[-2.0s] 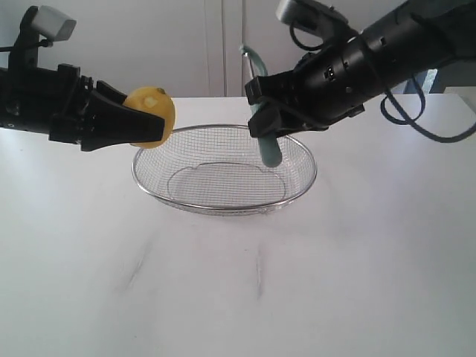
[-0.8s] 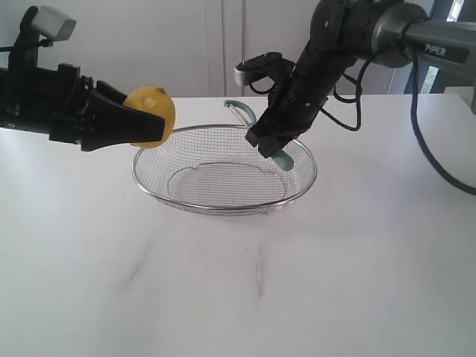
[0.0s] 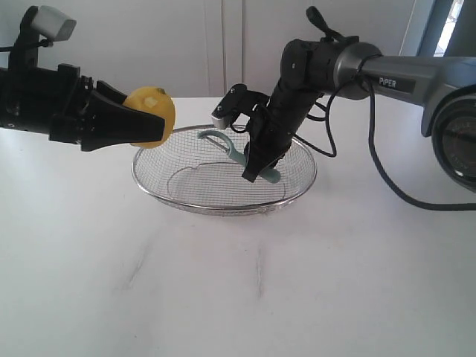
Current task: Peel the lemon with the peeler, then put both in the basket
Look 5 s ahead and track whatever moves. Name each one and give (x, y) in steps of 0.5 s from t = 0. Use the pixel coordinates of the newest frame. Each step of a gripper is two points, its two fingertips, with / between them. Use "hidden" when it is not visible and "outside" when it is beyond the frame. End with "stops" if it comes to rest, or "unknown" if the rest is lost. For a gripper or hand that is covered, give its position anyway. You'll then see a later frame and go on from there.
teal peeler: (240, 156) (240, 161) (240, 166) stops
robot's right gripper: (248, 175)/(255, 164) (253, 178)/(258, 167) (252, 176)/(258, 165) (248, 175)/(260, 158) (248, 172)/(260, 156) (252, 149)/(264, 136) (265, 149)/(266, 149) (273, 165)/(273, 165) (277, 151)/(277, 151) (326, 124)/(326, 124) (379, 117)/(379, 117)

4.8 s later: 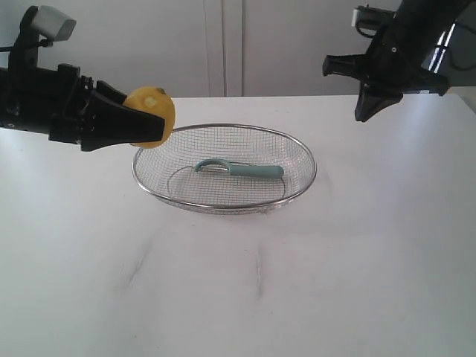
yellow lemon: (149, 118) (149, 118) (149, 118) (149, 118) (149, 118) (144, 122) (139, 145) (148, 151) (167, 158) (183, 162) (183, 166)
robot's left gripper: (162, 123)/(166, 130) (162, 123)/(166, 130) (162, 123)/(166, 130) (162, 123)/(166, 130) (162, 123)/(166, 130) (158, 128)/(165, 127) (135, 160)/(162, 171) (137, 124)/(170, 136) (160, 154)/(188, 172) (175, 159)/(203, 175) (176, 166)/(203, 182)
robot's right gripper: (359, 119)/(360, 119) (407, 133)/(407, 133) (452, 156)/(452, 156) stops

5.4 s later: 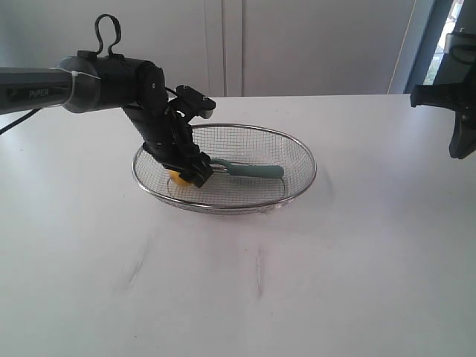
robot's left gripper: (174, 164)/(207, 183) (174, 164)/(207, 183) (170, 154)/(204, 174) (154, 148)/(188, 171) (152, 153)/(155, 155) (78, 149)/(80, 150) (58, 147)/(61, 147) (43, 138)/(47, 138) (13, 159)/(17, 159) (3, 175)/(7, 175) outside
robot's right gripper: (454, 156)/(454, 156) (451, 149)/(451, 149) (448, 140)/(448, 140) (444, 125)/(444, 125) (445, 130)/(445, 130) (453, 156)/(453, 156) (453, 156)/(453, 156) (453, 156)/(453, 156) (473, 151)/(473, 151) outside outside

